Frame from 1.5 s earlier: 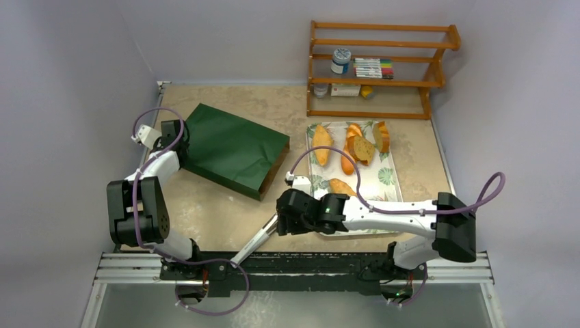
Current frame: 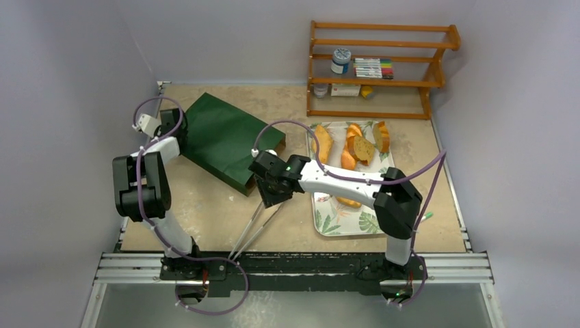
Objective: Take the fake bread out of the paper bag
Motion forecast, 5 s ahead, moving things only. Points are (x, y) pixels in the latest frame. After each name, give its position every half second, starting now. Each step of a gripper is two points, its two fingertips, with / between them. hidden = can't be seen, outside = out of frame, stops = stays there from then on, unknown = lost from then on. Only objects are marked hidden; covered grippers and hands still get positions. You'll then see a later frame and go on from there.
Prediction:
metal tongs: (253, 231) (252, 231) (252, 231) (251, 231) (250, 231) (266, 229) (281, 226) stops
robot's right gripper: (267, 205)/(277, 201) (261, 210)/(273, 207) (258, 217)/(270, 216) (259, 220)/(271, 219) (260, 222)/(270, 222) (273, 215)/(276, 215) (284, 205)/(292, 201) (277, 208)/(292, 201) (271, 230)/(289, 223) (280, 233)/(296, 227) (279, 233)/(289, 229)

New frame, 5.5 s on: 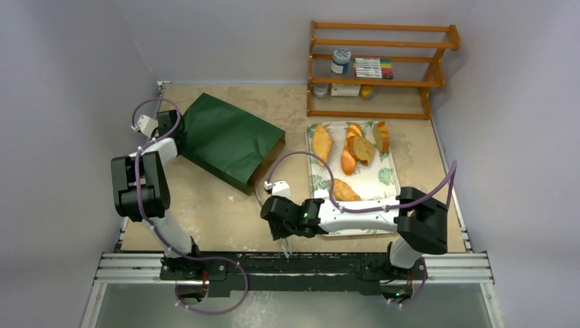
green paper bag: (230, 142) (230, 142) (230, 140) (228, 137) (226, 132) stops
metal tongs: (275, 222) (274, 218) (271, 208) (268, 200) (269, 184) (272, 177) (279, 185) (291, 195) (308, 187) (326, 174) (350, 130)
dark brown bread piece: hidden hidden hidden hidden hidden hidden hidden (277, 162) (300, 154) (325, 142) (360, 97)
robot's left gripper: (178, 142)/(178, 142) (178, 142)/(178, 142) (178, 142)/(178, 142) (177, 141)/(178, 141) (177, 141)/(177, 141) (177, 141)/(177, 141) (177, 141)/(178, 141) (177, 144)/(178, 142) (170, 144)/(172, 136) (168, 129)/(170, 119) (212, 115)/(217, 107)
robot's right gripper: (273, 231)/(283, 227) (270, 227)/(280, 223) (265, 216)/(275, 213) (266, 209)/(276, 206) (267, 193)/(278, 191) (273, 188)/(279, 187) (279, 192)/(286, 190) (291, 208)/(299, 206) (314, 212)/(322, 211) (321, 188)/(329, 190) (339, 136)/(347, 138)

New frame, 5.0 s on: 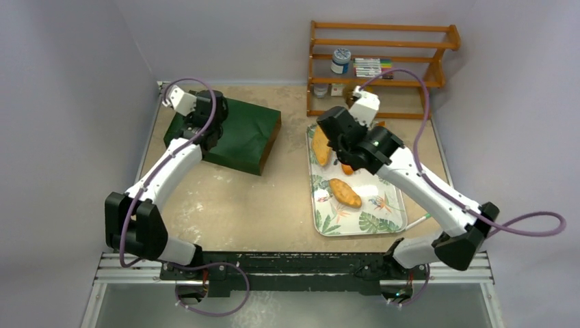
metal tongs: (350, 130) (366, 167) (363, 193) (362, 197) (361, 195) (352, 185) (321, 166) (292, 160) (276, 160) (269, 159) (269, 162)
dark brown bread piece: (360, 97) (376, 141) (376, 168) (377, 170) (376, 171) (375, 172) hidden (376, 173) (376, 173) hidden hidden
robot's left gripper: (211, 115)/(216, 107) (235, 119)/(243, 112) (234, 120)/(242, 113) (233, 122)/(241, 116) (231, 122)/(239, 116) (229, 122)/(237, 115) (221, 125)/(229, 119) (200, 138)/(207, 130) (198, 138)/(205, 130) (194, 146)/(201, 138) (191, 151)/(198, 144)
robot's right gripper: (338, 135)/(346, 138) (358, 176)/(365, 180) (354, 202)/(361, 207) (349, 205)/(358, 212) (348, 207)/(356, 214) (338, 195)/(346, 201) (314, 171)/(321, 173) (292, 166)/(298, 166) (279, 170)/(284, 169) (267, 168)/(272, 167) (265, 172)/(276, 169)

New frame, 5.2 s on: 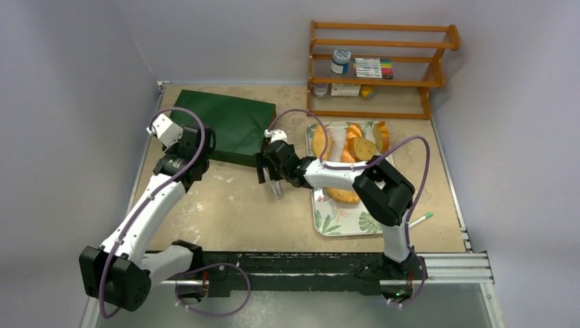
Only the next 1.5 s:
robot's left gripper: (190, 152)/(197, 144) (179, 133)/(186, 124) (194, 117)/(202, 112) (193, 135)/(202, 131)
robot's right gripper: (259, 175)/(282, 168) (269, 141)/(297, 137) (391, 112)/(420, 127) (397, 129)/(425, 144)

